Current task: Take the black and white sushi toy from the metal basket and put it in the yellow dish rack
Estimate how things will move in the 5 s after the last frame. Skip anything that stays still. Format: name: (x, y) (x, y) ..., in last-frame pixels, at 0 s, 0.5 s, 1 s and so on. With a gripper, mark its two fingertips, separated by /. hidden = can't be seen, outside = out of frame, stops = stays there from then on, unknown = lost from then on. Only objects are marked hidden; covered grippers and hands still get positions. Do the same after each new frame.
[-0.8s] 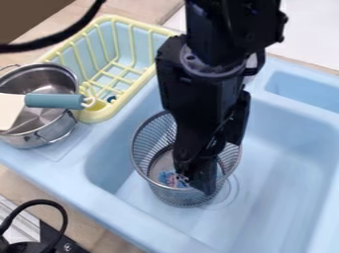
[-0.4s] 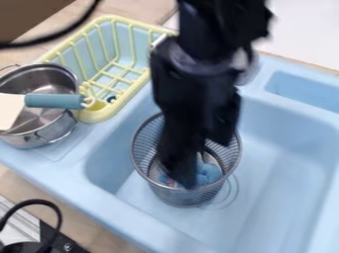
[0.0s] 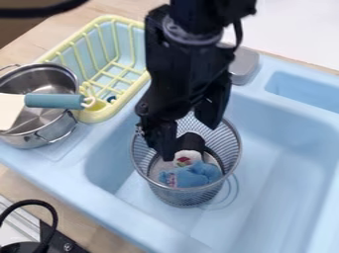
black and white sushi toy: (189, 151) (189, 151) (189, 151) (184, 152) (175, 152) (171, 149) (171, 146) (170, 144) (193, 126) (221, 107) (219, 86)
blue plush toy: (191, 176) (191, 176) (191, 176) (190, 175) (185, 171) (178, 171) (174, 173) (171, 176) (169, 168) (168, 164) (168, 164)
metal mesh basket: (186, 156) (186, 156) (186, 156) (186, 156) (182, 155) (178, 154) stops
black robot gripper: (168, 160)/(212, 129) (169, 170)/(225, 154) (159, 152)/(214, 142) (154, 160)/(209, 151) (149, 174)/(204, 165) (148, 170)/(195, 163) (153, 165)/(188, 161) (156, 161)/(182, 158) (180, 145)/(207, 143) (208, 124)/(234, 123) (207, 103)/(231, 101)

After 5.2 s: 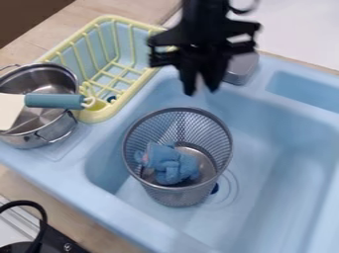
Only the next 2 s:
black and white sushi toy: (200, 77) (148, 54) (121, 22) (115, 34) (109, 69)
black robot gripper: (189, 95)/(213, 91) (138, 70)/(160, 64) (113, 34)/(133, 28) (108, 44)/(130, 36) (95, 65)/(131, 51)

